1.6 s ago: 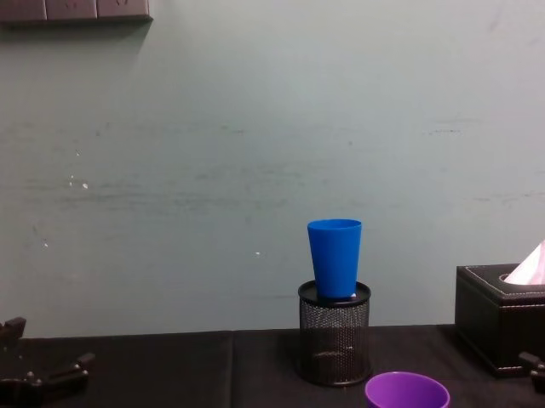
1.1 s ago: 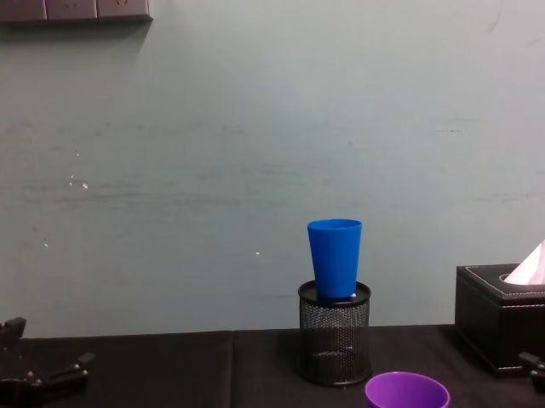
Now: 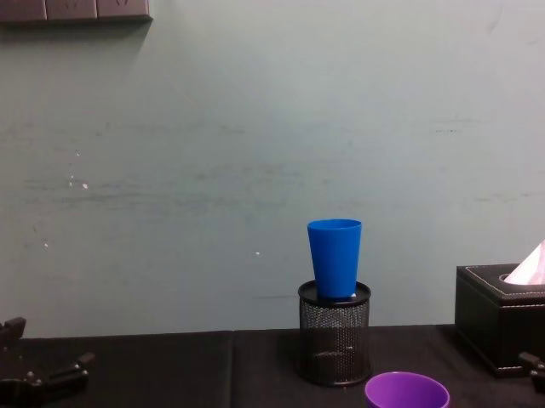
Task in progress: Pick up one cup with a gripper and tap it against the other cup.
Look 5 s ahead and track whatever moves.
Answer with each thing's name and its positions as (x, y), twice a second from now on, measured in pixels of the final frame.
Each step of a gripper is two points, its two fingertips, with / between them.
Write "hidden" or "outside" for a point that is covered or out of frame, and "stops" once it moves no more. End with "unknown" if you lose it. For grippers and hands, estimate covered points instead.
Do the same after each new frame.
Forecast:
right gripper: (522, 359)/(543, 338) (520, 350)/(543, 330) (518, 341)/(543, 321) outside outside outside outside (399, 406)/(445, 385) (381, 406)/(427, 386) (371, 406)/(417, 386) (370, 406)/(413, 386)

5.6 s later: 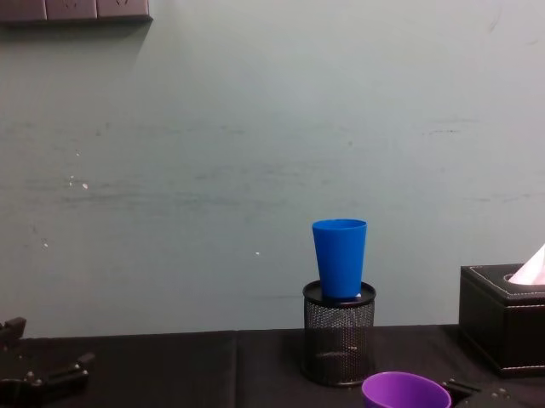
purple plastic cup: (406, 396) (407, 384) (407, 371) (402, 354) (398, 338) (395, 321) (389, 310) stops
right gripper: (376, 406)/(409, 390) (377, 386)/(409, 363) (376, 363)/(407, 338) (370, 339)/(402, 316) (364, 316)/(397, 294) (362, 296)/(394, 276) (355, 283)/(386, 265) stops

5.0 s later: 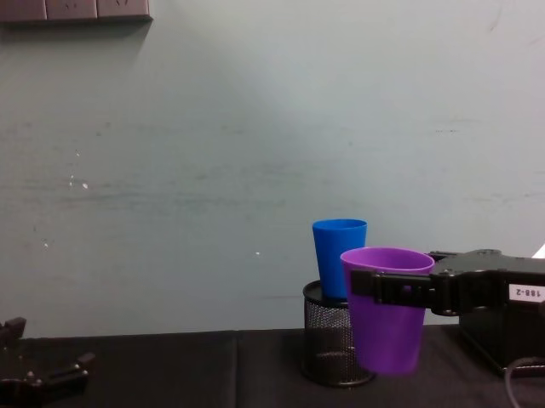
purple plastic cup: (387, 309) (387, 309) (385, 309) (378, 302) (369, 290) (359, 280) (355, 274) (352, 268) (350, 262) (350, 252) (348, 249)
right gripper: (353, 282)/(385, 263) (353, 282)/(385, 263) (351, 282)/(383, 264) (346, 277)/(377, 260) (339, 265)/(369, 252) (331, 256)/(359, 245) (328, 251)/(355, 240) (326, 246)/(352, 236) (324, 241)/(350, 231) (325, 229)/(352, 221) (323, 228)/(350, 219)

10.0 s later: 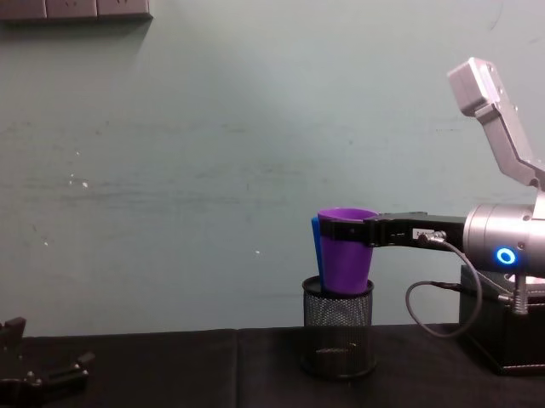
purple plastic cup: (347, 249) (357, 255) (376, 284) (400, 331) (407, 366) (404, 381) (401, 387) (399, 392) stops
right gripper: (322, 227)/(348, 218) (331, 230)/(360, 220) (348, 260)/(380, 244) (371, 311)/(404, 288) (377, 358)/(409, 332) (373, 384)/(404, 356) (370, 396)/(401, 368) (368, 406)/(399, 380) (364, 406)/(411, 374) (367, 388)/(413, 351) (414, 338)/(471, 315)

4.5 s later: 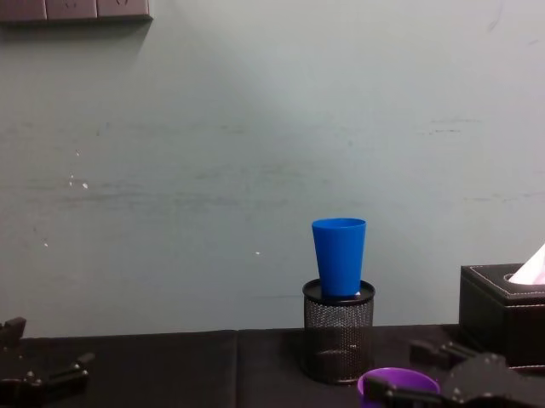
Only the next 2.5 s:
right gripper: (367, 388)/(413, 351) (414, 338)/(471, 315) (463, 312)/(521, 296) (492, 317)/(543, 300) stops

